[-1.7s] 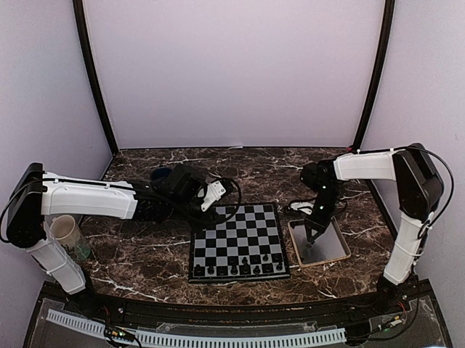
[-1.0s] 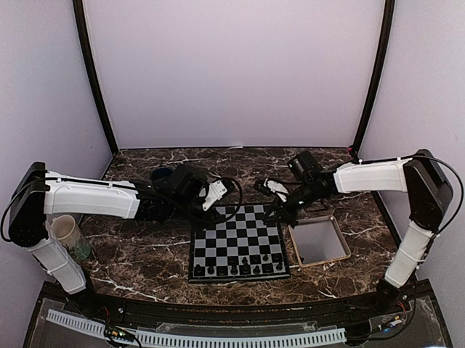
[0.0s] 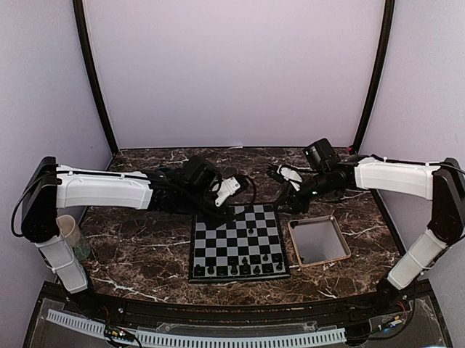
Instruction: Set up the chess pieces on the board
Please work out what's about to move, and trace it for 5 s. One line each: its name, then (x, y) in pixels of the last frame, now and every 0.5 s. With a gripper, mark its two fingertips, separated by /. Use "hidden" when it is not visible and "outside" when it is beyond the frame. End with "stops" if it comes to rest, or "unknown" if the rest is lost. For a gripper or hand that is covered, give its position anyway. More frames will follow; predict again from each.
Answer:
black chess pawn: (251, 231) (251, 231) (251, 231) (251, 231) hidden (221, 246) (221, 253) (222, 259) stops
robot's left gripper: (228, 210)/(234, 219) (250, 214)/(256, 222) (251, 224)/(256, 231) (252, 227)/(253, 229) (238, 228)/(239, 230) (219, 246)/(220, 248) (222, 253)/(223, 255) (222, 256)/(223, 259) (223, 257)/(224, 260) (220, 249)/(224, 257) (227, 216)/(232, 225)
robot's right gripper: (274, 210)/(277, 203) (303, 199)/(310, 189) (305, 197)/(313, 187) (305, 198)/(313, 187) (305, 199)/(312, 188) (304, 202)/(311, 191) (304, 203)/(311, 192) (304, 204)/(311, 193) (304, 205)/(311, 195) (306, 210)/(312, 199) (315, 231)/(319, 223)

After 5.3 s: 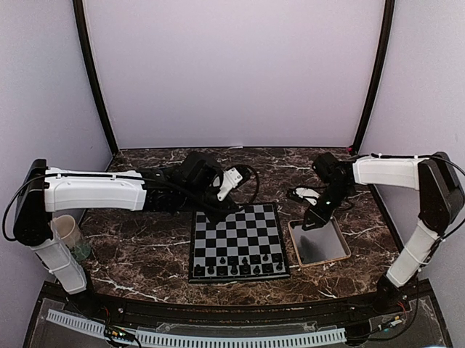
black chess pawn: (294, 224) (294, 224) (294, 224) (299, 224) (303, 225) stops
robot's right gripper: (304, 229)/(307, 223) (289, 221)/(294, 215) (293, 223)/(299, 216) (308, 221)/(315, 212) (306, 229)/(310, 224) (302, 226)/(306, 221) (301, 225)/(304, 220) (304, 223)/(308, 217) (306, 225)/(309, 219) (303, 229)/(307, 223) (304, 235)/(307, 229)

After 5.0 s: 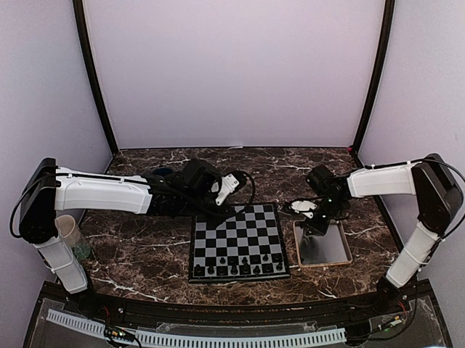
black chess pawn: (303, 226) (303, 226) (303, 226) (302, 226) (303, 226) (303, 225) (305, 224) (308, 224) (314, 225) stops
black chess pawn: (302, 260) (302, 260) (302, 259) (300, 258) (300, 257) (300, 257) (300, 257) (300, 257) (300, 257) (300, 257) (295, 252)
robot's right gripper: (305, 235)/(307, 230) (304, 227)/(307, 220) (301, 227)/(304, 220) (300, 230)/(303, 223) (302, 232)/(304, 225) (300, 223)/(303, 216) (297, 221)/(302, 216) (305, 222)/(310, 215) (318, 214)/(325, 206) (314, 225)/(320, 220) (317, 225)/(322, 221)

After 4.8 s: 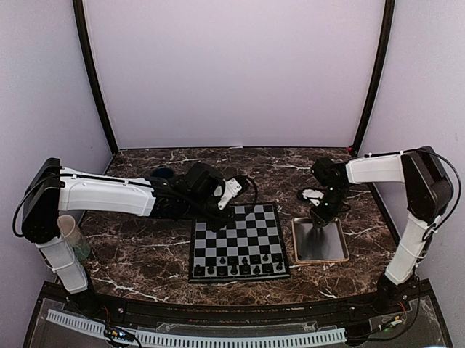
black chess pawn: (317, 225) (318, 220) (319, 220) (309, 227) (290, 223) (271, 216) (266, 214) (265, 214) hidden hidden hidden
black chess pawn: (299, 257) (291, 247) (288, 244) stops
robot's left gripper: (229, 210)/(236, 218) (229, 211)/(235, 219) (229, 211)/(235, 219) (230, 212)/(237, 220) (243, 206)/(250, 206) (256, 214)/(261, 211) (261, 215)/(265, 212) (263, 212)/(264, 210) (252, 209)/(253, 209) (217, 222)/(218, 223) (213, 246)/(214, 248)
robot's right gripper: (316, 226)/(321, 222) (317, 222)/(322, 219) (318, 220)/(321, 219) (316, 228)/(318, 226) (282, 223)/(283, 220) (268, 221)/(269, 219) (266, 221)/(267, 218) (265, 222)/(267, 217) (289, 219)/(291, 212) (299, 213)/(303, 206) (299, 214)/(303, 206)

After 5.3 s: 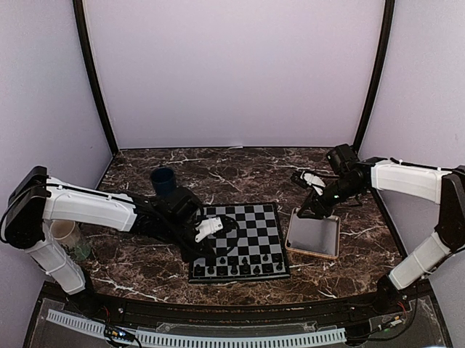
black chess pawn: (288, 244) (288, 244) (288, 244) (288, 244) (288, 244) (288, 244) (290, 244) (289, 241) (289, 238) (290, 236) (291, 234)
robot's left gripper: (213, 253)/(213, 256) (213, 257)/(213, 260) (212, 257)/(213, 261) (212, 256)/(214, 262) (212, 243)/(216, 252) (212, 230)/(217, 239) (209, 226)/(215, 236) stops
robot's right gripper: (299, 215)/(303, 207) (299, 216)/(302, 208) (298, 217)/(302, 209) (298, 218)/(302, 210) (300, 219)/(303, 213) (291, 241)/(293, 236) (289, 244)/(292, 239) (287, 241)/(290, 236) (290, 240)/(294, 235) (293, 240)/(297, 234) (294, 234)/(298, 229)

